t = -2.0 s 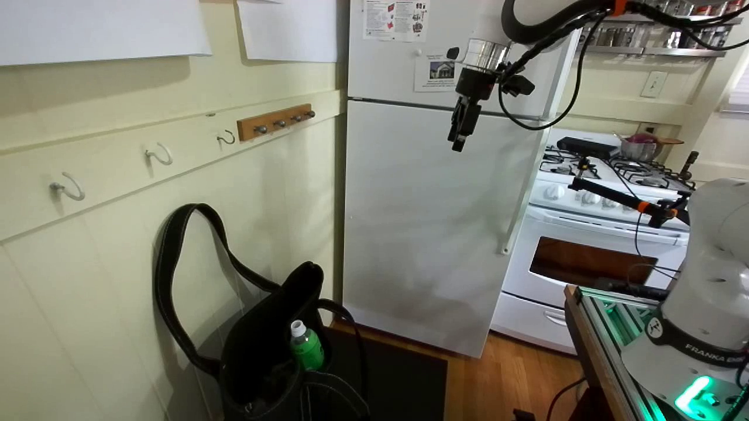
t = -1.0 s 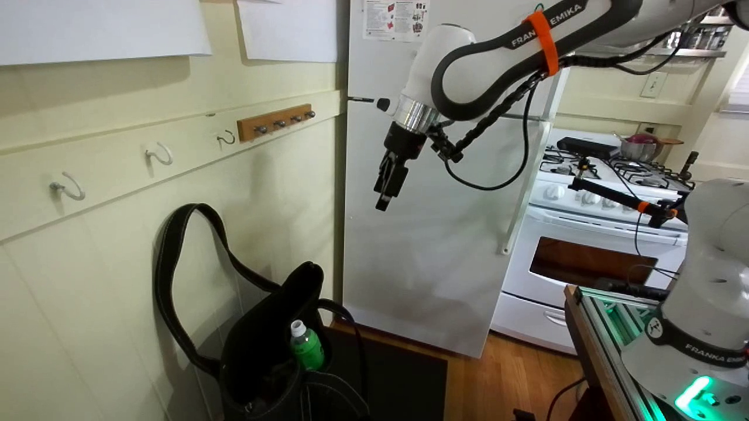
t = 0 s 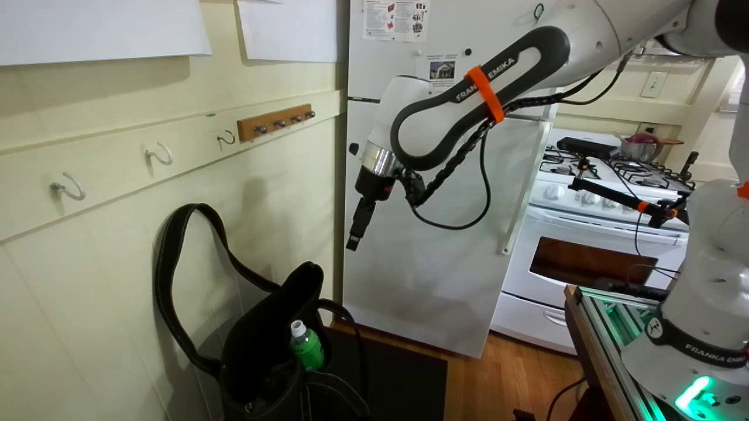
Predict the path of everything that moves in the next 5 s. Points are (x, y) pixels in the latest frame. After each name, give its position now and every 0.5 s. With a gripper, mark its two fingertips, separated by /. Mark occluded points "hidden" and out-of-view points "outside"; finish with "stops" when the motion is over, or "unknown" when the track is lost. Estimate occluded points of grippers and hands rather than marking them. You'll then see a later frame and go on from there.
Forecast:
gripper: (357, 231)/(352, 249) (331, 273)/(321, 292) (319, 291)/(307, 312) (315, 305)/(305, 328) (308, 314)/(301, 335) (299, 317)/(294, 338) (295, 324)/(293, 335) (294, 313)/(292, 323) (304, 313)/(302, 331) (303, 317)/(302, 327) (299, 305)/(299, 315)

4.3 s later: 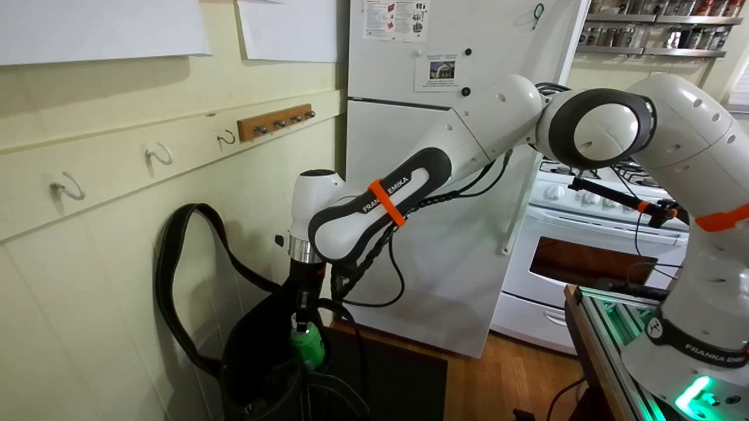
green plastic bottle: (309, 346) (305, 339) (307, 327) (316, 312) (331, 305) (356, 308) (375, 314) (381, 320) (382, 327) (382, 337) (381, 349)
gripper: (304, 318)/(303, 329) (300, 312)/(300, 322) (301, 294)/(303, 303) (317, 275)/(320, 284) (336, 270)/(339, 279) (366, 272)/(368, 281) (386, 280)/(386, 289) (394, 288)/(392, 296) (392, 296)/(390, 304) (388, 311)/(386, 318) (388, 320)/(385, 328)

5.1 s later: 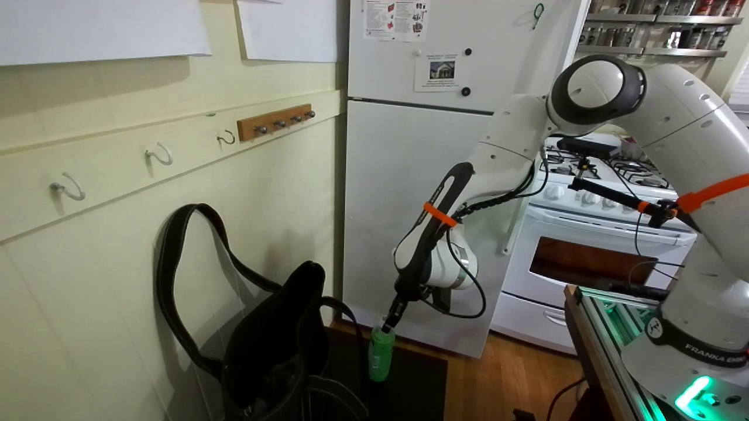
gripper: (387, 323)/(385, 330) (389, 330)/(387, 338) (394, 330)/(391, 341) (395, 320)/(390, 340) (384, 301)/(377, 318) (396, 297)/(387, 307) (407, 296)/(394, 303) (413, 300)/(397, 309) (411, 302)/(396, 310) (418, 300)/(399, 309) (413, 308)/(394, 317)

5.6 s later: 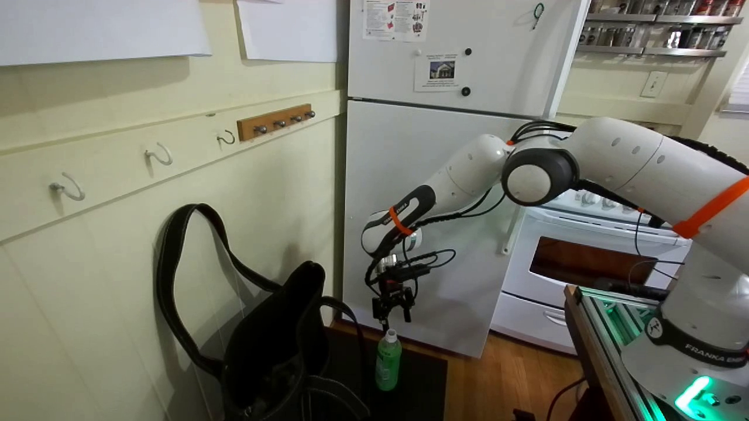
green plastic bottle: (389, 361) (389, 364) (390, 366) (391, 368) (398, 374) (405, 379) (409, 382) (412, 384) stops
gripper: (408, 321)/(389, 331) (405, 331)/(385, 341) (405, 339)/(384, 349) (405, 343)/(384, 353) (409, 351)/(388, 362) (417, 356)/(395, 367) (420, 358)/(399, 370) (421, 366)/(405, 375) (429, 364)/(408, 376) stops

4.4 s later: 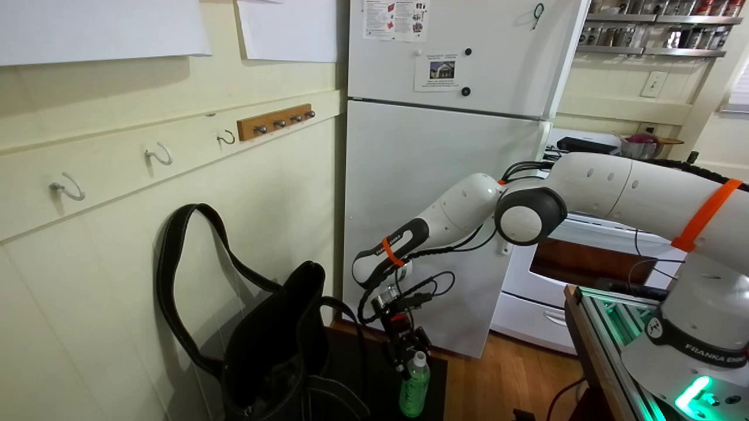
gripper: (431, 365)/(411, 377) (431, 365)/(412, 377) (431, 364)/(408, 376) (433, 361)/(408, 375) (428, 362)/(403, 377) (425, 367)/(400, 381) (424, 372)/(399, 387) (423, 377)/(398, 392) (420, 379)/(396, 394) (421, 380)/(397, 395) (420, 387)/(405, 397)

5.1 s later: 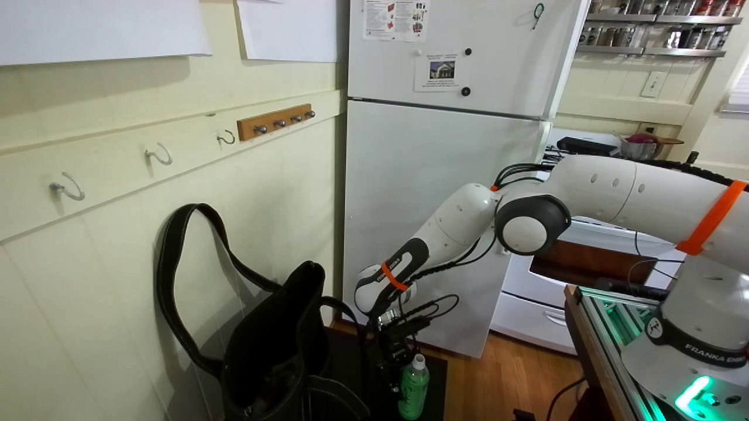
green plastic bottle: (413, 389) (408, 382) (395, 375) (379, 370) (372, 364) (374, 358) (364, 345) (356, 328) (348, 311) (342, 313) (336, 314)
gripper: (420, 387)/(405, 397) (415, 381)/(400, 391) (399, 369)/(385, 378) (380, 364)/(367, 375) (372, 358)/(358, 370) (375, 353)/(362, 366) (360, 337)/(348, 349) (350, 322)/(339, 335) (339, 300)/(328, 312) (338, 297)/(327, 309) (330, 299)/(318, 312)

